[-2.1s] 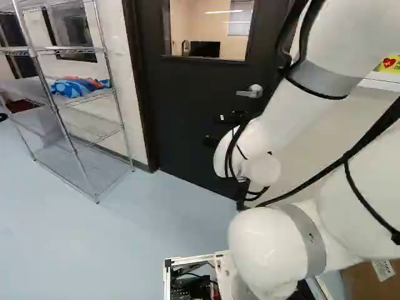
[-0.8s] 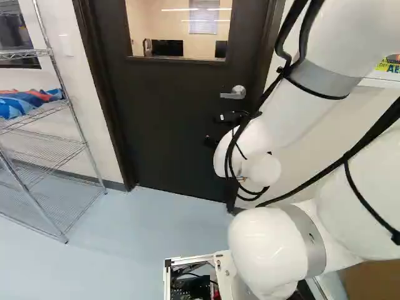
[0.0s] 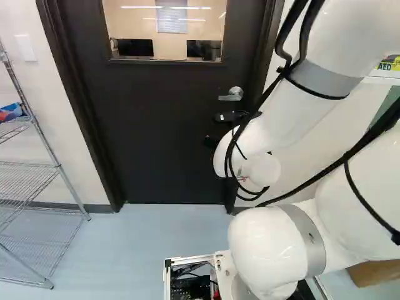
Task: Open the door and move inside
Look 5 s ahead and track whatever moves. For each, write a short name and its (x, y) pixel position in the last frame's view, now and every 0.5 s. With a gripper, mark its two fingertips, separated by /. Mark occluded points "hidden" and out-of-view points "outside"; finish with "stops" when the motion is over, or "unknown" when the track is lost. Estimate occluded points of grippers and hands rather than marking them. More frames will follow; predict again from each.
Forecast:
robot's right gripper: (207, 136)/(234, 135) (207, 136)/(234, 135) (205, 136)/(232, 135) (205, 133)/(232, 131) (205, 123)/(231, 122) (204, 115)/(232, 114) (204, 106)/(232, 105) (205, 97)/(232, 97) (207, 88)/(234, 88) stops

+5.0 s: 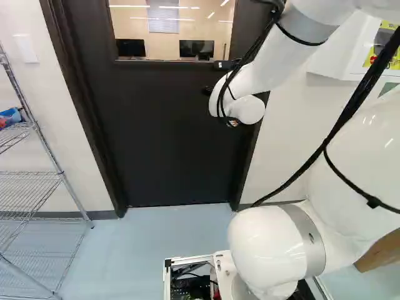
robot's right gripper: (206, 87)/(232, 87) (206, 94)/(231, 94) (205, 101)/(230, 101) (205, 108)/(229, 108) (205, 112)/(229, 112) (207, 110)/(232, 109) (207, 103)/(233, 102) (208, 94)/(234, 95) (210, 86)/(236, 86) (213, 83)/(239, 84) (214, 88)/(239, 89)

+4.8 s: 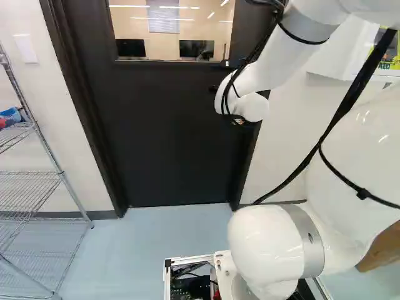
black door with window: (172, 97) (172, 97) (172, 97) (171, 97) (171, 97) (170, 96) (169, 96) (167, 95) (165, 94) stops
robot's right gripper: (214, 85)/(239, 86) (213, 93)/(238, 93) (213, 100)/(237, 100) (212, 106)/(236, 106) (214, 107)/(238, 109) (219, 104)/(242, 108) (216, 101)/(238, 105) (214, 99)/(235, 103) (213, 97)/(233, 101) (211, 95)/(230, 100) (207, 96)/(227, 101)

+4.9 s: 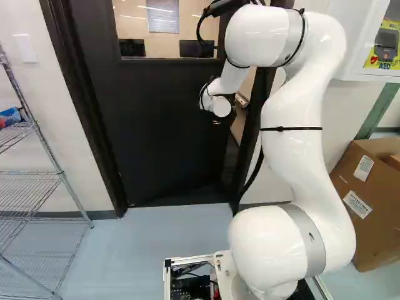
black door with window: (163, 92) (164, 93) (164, 93) (162, 92) (158, 91) (155, 90) stops
robot's right gripper: (209, 96)/(228, 100) (199, 98)/(220, 101) (185, 101)/(205, 100) (177, 100)/(197, 97) (172, 98)/(191, 95) (169, 97)/(187, 94) (168, 99)/(188, 96) (169, 102)/(189, 99) (171, 104)/(192, 101) (174, 107)/(196, 104) (178, 111)/(201, 107)

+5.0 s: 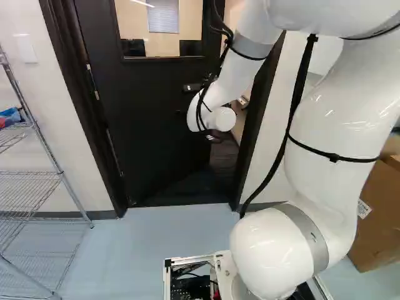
black door with window: (154, 89) (154, 89) (154, 89) (152, 89) (153, 89) (162, 89) (174, 90) (186, 91) (188, 92) (190, 93) (192, 96)
robot's right gripper: (178, 111)/(201, 107) (185, 114)/(208, 110) stops

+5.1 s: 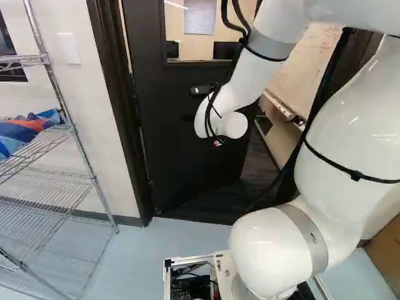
black door with window: (193, 96) (195, 98) (196, 99) (196, 99) (196, 99) (196, 99) (195, 98) (192, 97) (186, 95) (182, 93) (180, 92)
robot's right gripper: (185, 114)/(209, 110) (185, 114)/(209, 110) (185, 114)/(209, 110) (188, 111)/(212, 110) (192, 108)/(215, 111) (195, 106)/(217, 113) (198, 105)/(219, 115) (197, 104)/(216, 114) (192, 103)/(211, 112) (189, 101)/(207, 111) (186, 101)/(204, 110)

